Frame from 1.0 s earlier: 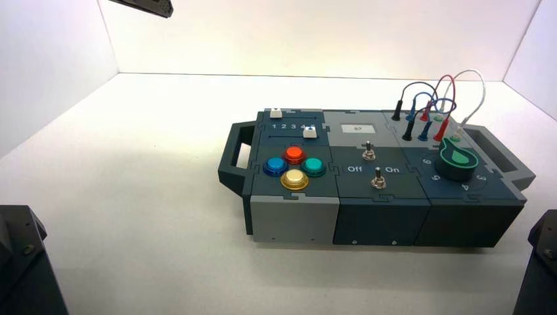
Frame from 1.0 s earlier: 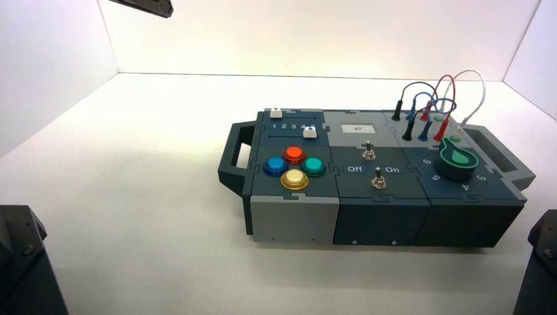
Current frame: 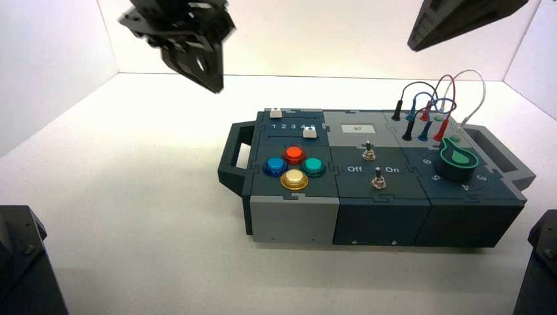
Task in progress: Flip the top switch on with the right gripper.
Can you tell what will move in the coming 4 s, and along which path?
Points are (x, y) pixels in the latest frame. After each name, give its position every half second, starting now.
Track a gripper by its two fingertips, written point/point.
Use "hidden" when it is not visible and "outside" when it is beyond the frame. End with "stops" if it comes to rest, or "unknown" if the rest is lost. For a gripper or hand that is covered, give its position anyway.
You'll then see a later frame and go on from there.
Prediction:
robot's left gripper: (209, 83)/(209, 83) (239, 116)/(239, 116) (252, 147)/(252, 147) stops
robot's right gripper: (430, 30)/(431, 30) (401, 55)/(402, 55) (381, 81)/(382, 81) (369, 114)/(370, 114) (360, 129)/(361, 130) (358, 151)/(359, 151) (362, 154)/(362, 154) (375, 148)/(375, 148) (370, 97)/(371, 97)

